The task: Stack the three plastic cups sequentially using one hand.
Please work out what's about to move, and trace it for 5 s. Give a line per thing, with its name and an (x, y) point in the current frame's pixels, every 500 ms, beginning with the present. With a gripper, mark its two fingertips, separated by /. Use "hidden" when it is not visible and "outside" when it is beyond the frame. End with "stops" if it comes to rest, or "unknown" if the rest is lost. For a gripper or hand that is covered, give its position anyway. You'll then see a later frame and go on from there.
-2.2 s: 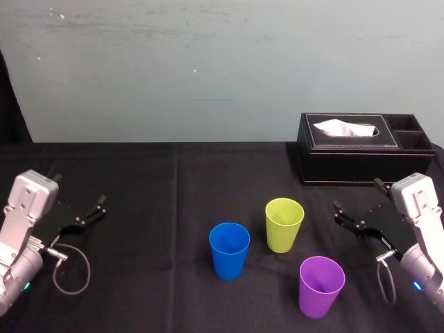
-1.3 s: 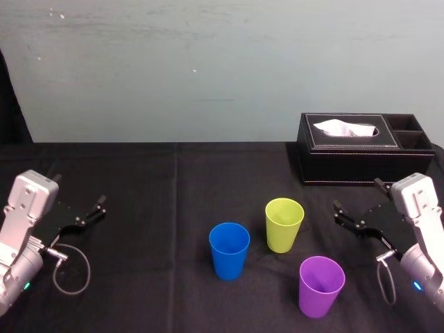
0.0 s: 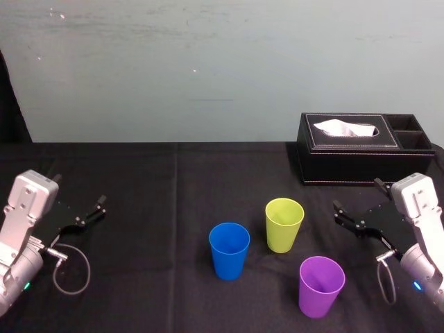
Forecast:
robot's right gripper: (336, 201)/(374, 181) (345, 197)/(386, 179) (364, 233)/(402, 214) (361, 282)/(392, 254) (343, 310)/(369, 274) (325, 317)/(352, 284) (313, 311)/(342, 283) (305, 303)/(334, 276) (298, 301)/(326, 274) (296, 300)/(325, 273) (299, 296)/(321, 276)

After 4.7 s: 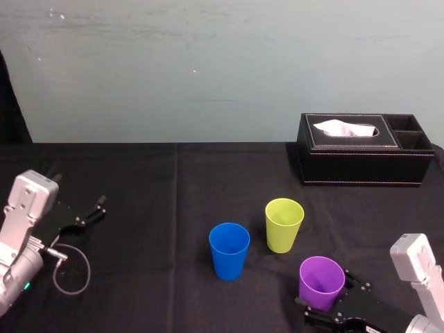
purple plastic cup: (321, 287) (320, 281) (318, 276) (305, 250) (275, 223) (251, 207) (239, 207) (233, 210) (231, 216) (229, 220) (228, 223)
robot's right gripper: (296, 300)/(324, 273) (300, 296)/(320, 276) (298, 288)/(319, 269) (287, 259)/(307, 241) (253, 230)/(272, 211) (229, 215)/(248, 196) (219, 216)/(237, 196) (216, 221)/(233, 202) (215, 226)/(232, 206) (214, 230)/(231, 210) (212, 236)/(229, 215)

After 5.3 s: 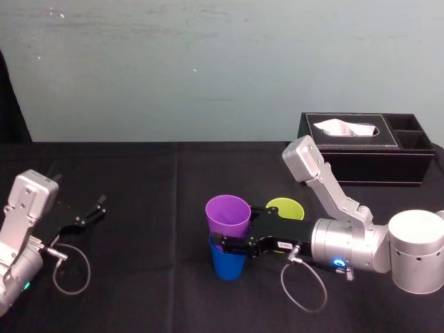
purple plastic cup: (228, 225) (229, 244) stops
robot's right gripper: (212, 236)/(229, 215) (210, 239)/(233, 211) (213, 223)/(238, 196) (244, 233)/(270, 205) (291, 261)/(319, 238) (288, 264)/(317, 244) (281, 253)/(310, 234) (274, 244)/(304, 226) (270, 242)/(300, 223) (268, 237)/(297, 219) (265, 235)/(295, 217)

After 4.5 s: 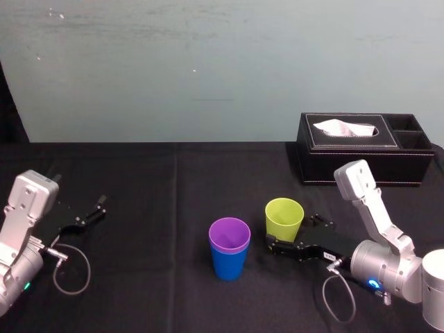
lime green plastic cup: (284, 225) (284, 225) (284, 225) (284, 225) (282, 225) (282, 219) (284, 204) (273, 181) (259, 179) (250, 189) (242, 201)
robot's right gripper: (268, 237)/(297, 219) (265, 235)/(295, 217) (262, 234)/(291, 216) (260, 234)/(290, 216) (261, 234)/(289, 217) (264, 232)/(286, 219) (268, 212)/(290, 200) (255, 183)/(276, 169) (240, 187)/(260, 171) (230, 202)/(249, 186) (220, 217)/(239, 199)

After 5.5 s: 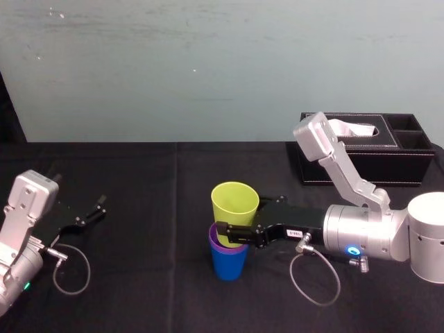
lime green plastic cup: (234, 213) (234, 216) (232, 210) (229, 207) (228, 213) (227, 220) (229, 230) (230, 241) stops
robot's right gripper: (217, 224)/(235, 205) (217, 227)/(236, 207) (215, 220)/(234, 201) (213, 217)/(231, 198) (210, 225)/(229, 206) (211, 233)/(229, 214) (211, 235)/(231, 214) (209, 234)/(235, 208) (240, 196)/(272, 175) (281, 202)/(317, 191) (280, 210)/(315, 199)

